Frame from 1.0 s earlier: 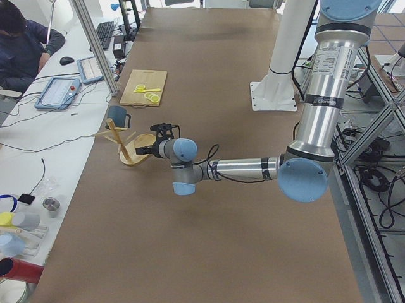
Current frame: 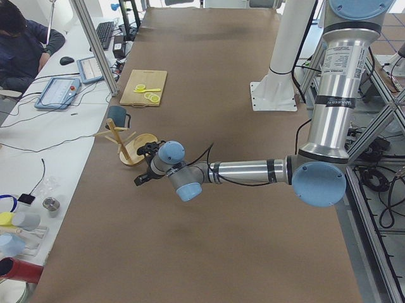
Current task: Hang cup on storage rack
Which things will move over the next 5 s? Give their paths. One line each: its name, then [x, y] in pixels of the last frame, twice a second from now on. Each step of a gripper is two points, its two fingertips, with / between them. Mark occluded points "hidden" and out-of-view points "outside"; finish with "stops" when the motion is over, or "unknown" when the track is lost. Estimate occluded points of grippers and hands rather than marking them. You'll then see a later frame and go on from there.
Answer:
robot's left gripper: [140, 183]/[157, 174] [140, 193]/[155, 180] [144, 205]/[156, 188] [156, 223]/[165, 204] [166, 230]/[172, 210] [165, 226]/[172, 205] [167, 230]/[173, 208] [165, 227]/[172, 205] [166, 222]/[173, 200] stops

